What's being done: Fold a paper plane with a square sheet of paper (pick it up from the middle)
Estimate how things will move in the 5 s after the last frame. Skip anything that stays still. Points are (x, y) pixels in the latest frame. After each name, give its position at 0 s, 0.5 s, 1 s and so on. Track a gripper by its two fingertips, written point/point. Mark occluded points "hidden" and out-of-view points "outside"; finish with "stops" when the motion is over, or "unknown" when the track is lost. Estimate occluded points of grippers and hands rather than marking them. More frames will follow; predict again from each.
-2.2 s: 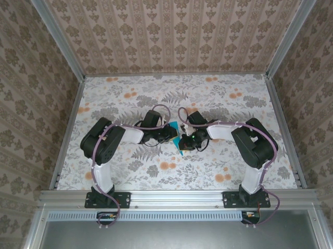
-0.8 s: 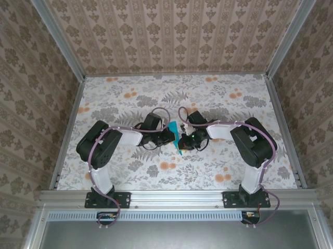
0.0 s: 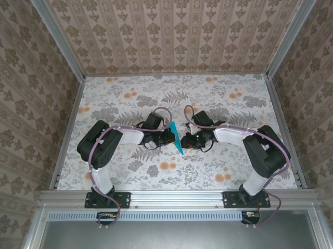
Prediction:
robot's left gripper: (174, 141)/(175, 140) (174, 140)/(175, 140) (174, 140)/(175, 139) (174, 140)/(174, 139) (174, 140)/(174, 139) (174, 139)/(174, 139) (174, 139)/(175, 138) (176, 137)/(177, 137) (177, 141)/(178, 141) (176, 139)/(176, 138) (171, 132)/(171, 132)

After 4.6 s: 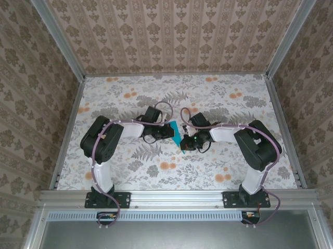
robot's left gripper: (173, 135)/(174, 135) (170, 131)/(171, 131) (164, 127)/(164, 127) (153, 122)/(156, 120) (155, 131)/(168, 127) (167, 135)/(181, 131) (164, 139)/(173, 135) (166, 137)/(169, 136) (169, 132)/(169, 132) (172, 127)/(172, 127) (162, 137)/(162, 137)
robot's right gripper: (181, 150)/(182, 150) (182, 150)/(182, 150) (183, 151)/(183, 151) (182, 150)/(184, 150) (188, 128)/(199, 130) (203, 128)/(217, 133) (202, 127)/(216, 133) (201, 127)/(214, 133) (197, 129)/(209, 133) (193, 129)/(204, 133) (175, 137)/(183, 137)

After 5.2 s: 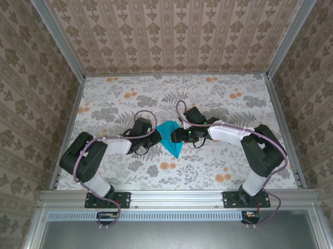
teal paper plane: (171, 136) (171, 136) (171, 136) (170, 137) (170, 137) (173, 131) (177, 125) (182, 118) (183, 116) stops
robot's left gripper: (160, 138)/(160, 137) (160, 138)/(160, 138) (160, 138)/(160, 138) (160, 138)/(160, 138) (160, 138)/(161, 138) (159, 139)/(161, 137) (142, 138)/(153, 131) (131, 142)/(146, 134) (115, 128)/(131, 119) (89, 130)/(107, 122) (93, 129)/(111, 125)
robot's right gripper: (172, 139)/(182, 139) (170, 142)/(183, 142) (170, 143)/(179, 143) (169, 145)/(177, 145) (167, 145)/(176, 144) (171, 145)/(176, 144) (176, 129)/(177, 129) (182, 119)/(184, 119) (182, 112)/(193, 111) (223, 100)/(243, 104) (230, 116)/(249, 120)

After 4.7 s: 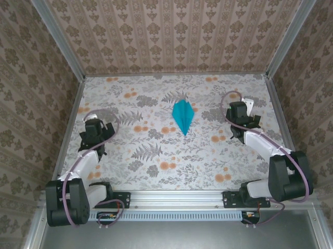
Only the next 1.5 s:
robot's left gripper: (88, 133)/(106, 126) (96, 123)/(114, 121) (99, 122)/(116, 120) (101, 118)/(119, 117)
robot's right gripper: (233, 112)/(253, 117) (227, 115)/(246, 117) (223, 114)/(242, 115) (224, 114)/(243, 115)

